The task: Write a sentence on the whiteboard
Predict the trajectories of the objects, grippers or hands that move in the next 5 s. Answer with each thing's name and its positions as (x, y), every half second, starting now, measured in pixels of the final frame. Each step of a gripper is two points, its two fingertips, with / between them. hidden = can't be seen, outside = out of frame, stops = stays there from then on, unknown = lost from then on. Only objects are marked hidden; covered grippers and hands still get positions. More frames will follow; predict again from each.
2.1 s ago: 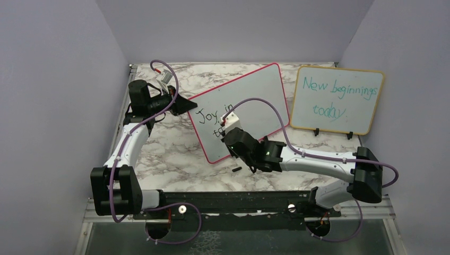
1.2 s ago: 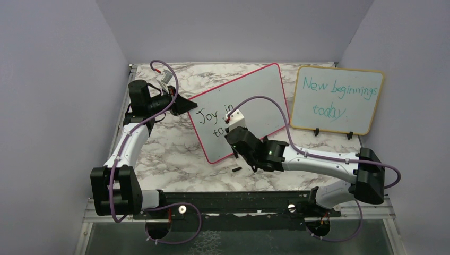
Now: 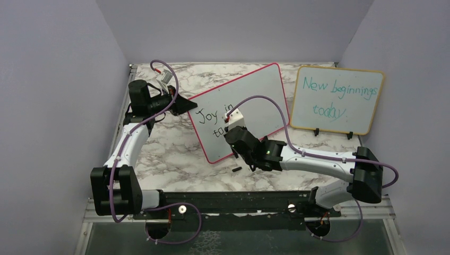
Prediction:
robot's right gripper: (231, 134)/(233, 133) (230, 134)/(232, 133) (230, 136)/(232, 135) (232, 138)/(234, 137) (233, 137)/(235, 136) (232, 135)/(234, 134) (233, 136)/(235, 135) (234, 141)/(236, 140) (233, 144)/(235, 143) (230, 138)/(232, 137) (234, 135)/(236, 134)

